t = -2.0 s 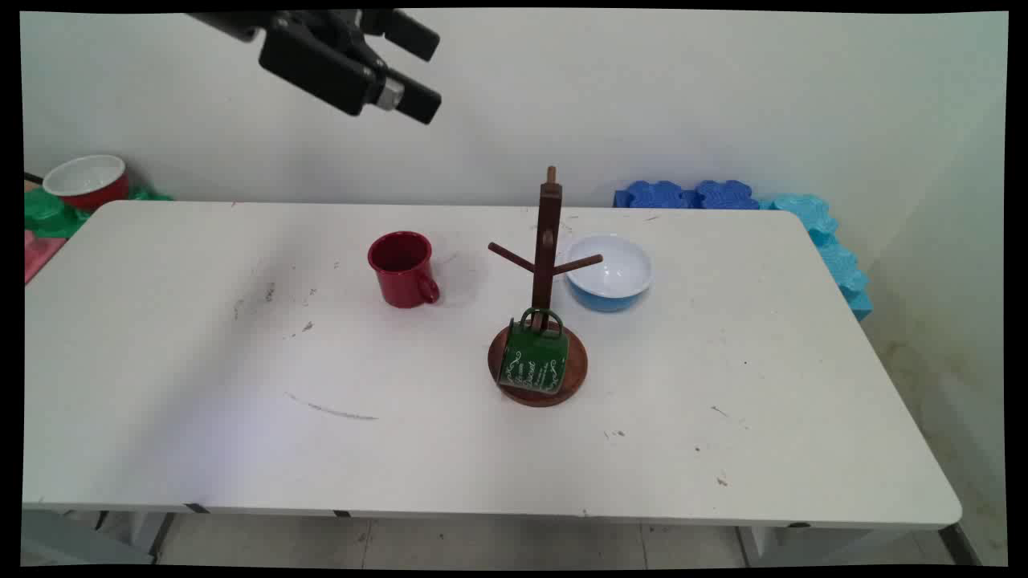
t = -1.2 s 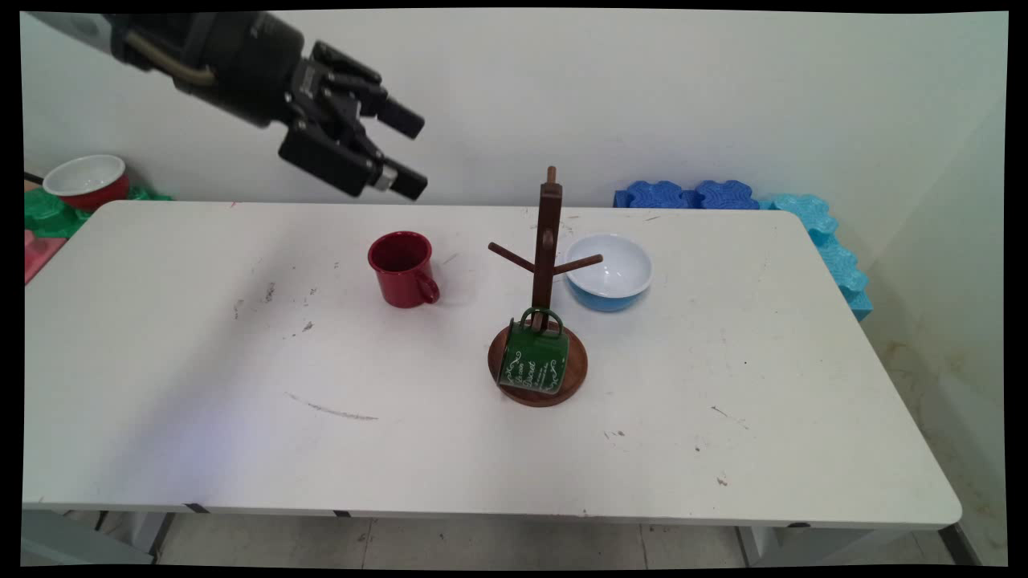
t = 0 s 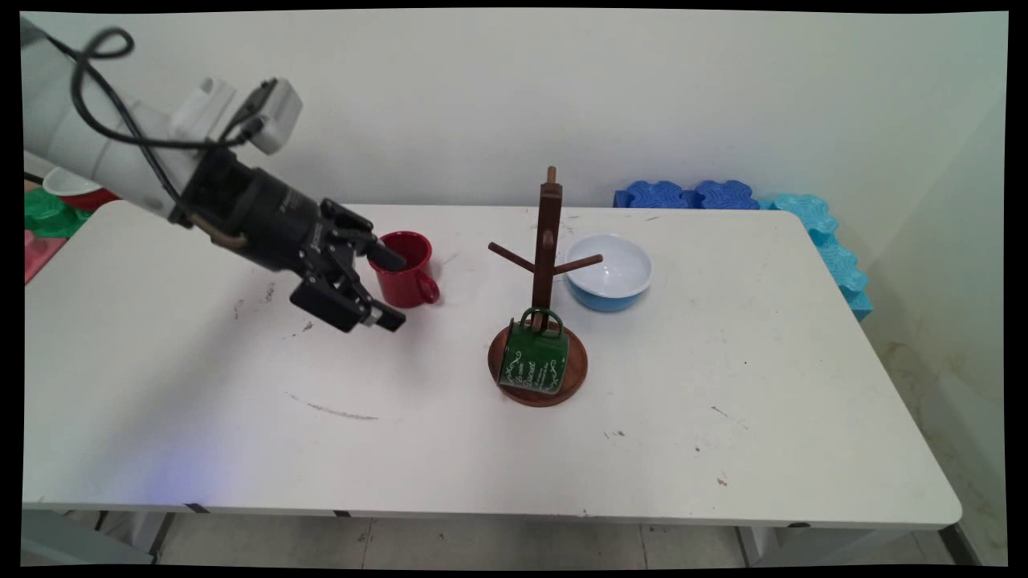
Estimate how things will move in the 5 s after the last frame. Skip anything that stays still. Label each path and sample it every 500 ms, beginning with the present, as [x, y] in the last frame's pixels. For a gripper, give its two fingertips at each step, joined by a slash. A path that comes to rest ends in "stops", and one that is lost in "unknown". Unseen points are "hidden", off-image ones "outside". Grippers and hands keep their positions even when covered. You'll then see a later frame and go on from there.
robot gripper: [400, 321]/[402, 265] [421, 348]/[418, 298] [440, 366]/[437, 319] [451, 367]/[449, 326] [458, 367]/[456, 330] [465, 368]/[464, 334] [481, 366]/[477, 333] [496, 368]/[491, 336] [509, 372]/[504, 340] [521, 370]/[514, 341] [529, 364]/[521, 344]

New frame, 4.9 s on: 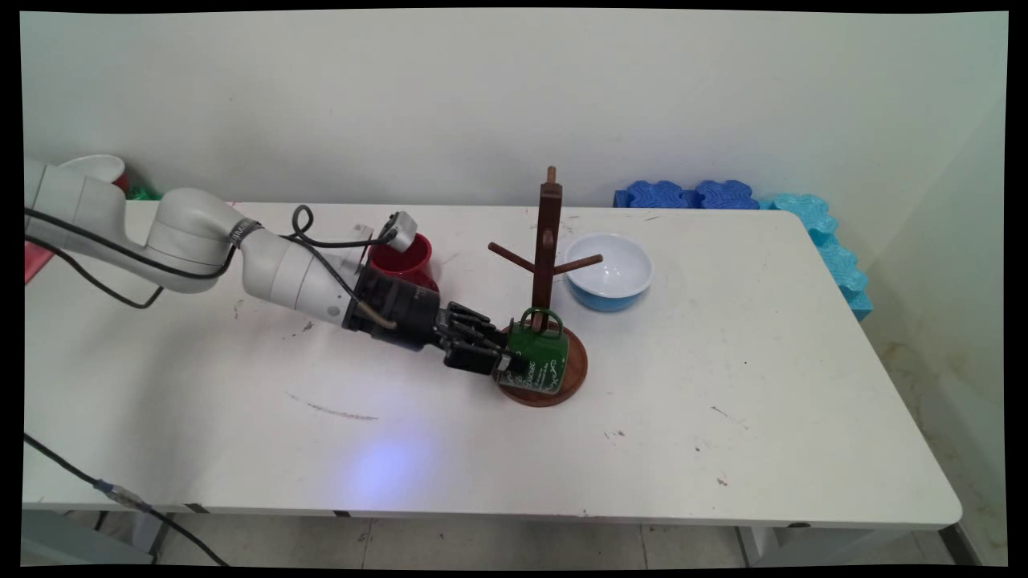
green mug: [533, 355] [538, 341] [538, 342] [542, 338] [549, 327] [554, 323] [554, 327] [550, 337] [545, 346] [534, 347] [511, 347]
wooden mug tree: [543, 295] [544, 282] [545, 282] [546, 281] [552, 276] stops
robot gripper: [528, 366]/[519, 342] [531, 357]/[528, 348] [532, 358]/[528, 350] [535, 354]/[532, 346] [544, 343]/[541, 335] [549, 339]/[546, 331] [549, 343]/[545, 335] [543, 353]/[541, 345] [537, 362]/[536, 354] [525, 364]/[524, 356] [501, 364]/[501, 356]

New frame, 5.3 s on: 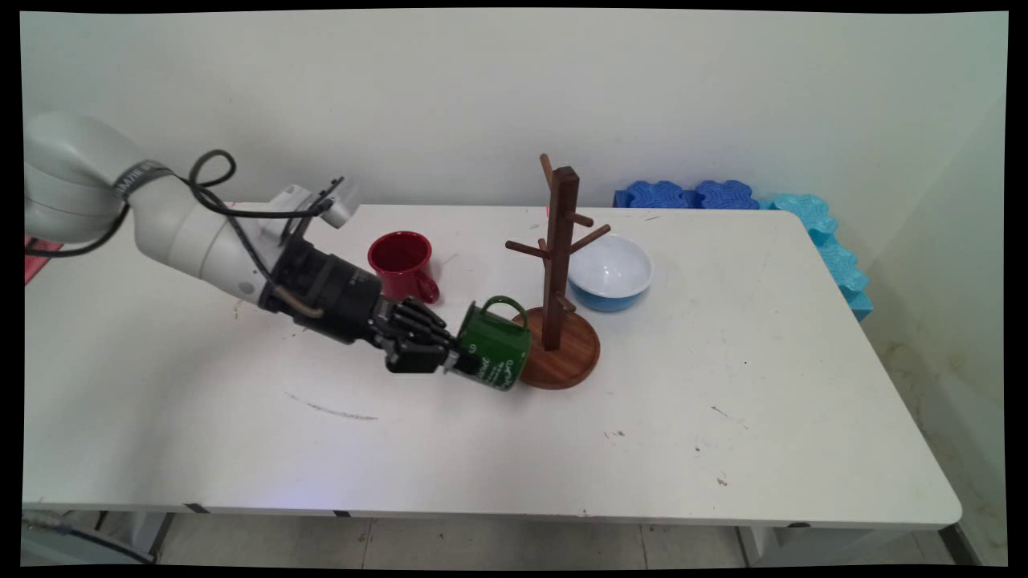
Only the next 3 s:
green mug: [490, 347] [449, 334] [410, 322] [376, 317] [355, 317] stops
robot gripper: [479, 364]/[479, 356] [435, 353]/[435, 345] [392, 343]/[392, 335] [359, 338]/[359, 330] [336, 339]/[337, 331] stops

